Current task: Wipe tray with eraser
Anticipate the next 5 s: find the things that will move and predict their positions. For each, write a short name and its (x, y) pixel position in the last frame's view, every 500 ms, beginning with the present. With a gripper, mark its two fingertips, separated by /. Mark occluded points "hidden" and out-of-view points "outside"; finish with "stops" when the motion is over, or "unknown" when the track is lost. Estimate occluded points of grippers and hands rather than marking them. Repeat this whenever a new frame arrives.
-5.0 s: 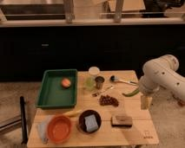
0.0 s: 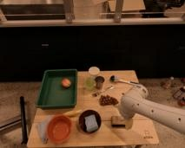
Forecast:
robot's right gripper: (127, 126)/(116, 106) (126, 128)/(115, 109) (125, 129)/(114, 111) (124, 130)/(113, 111) (124, 129)/(113, 111) (123, 129)/(113, 111) (123, 129)/(113, 111) (123, 128)/(114, 110) (122, 126)/(115, 112) (120, 121)/(117, 116) (119, 119)/(117, 116)

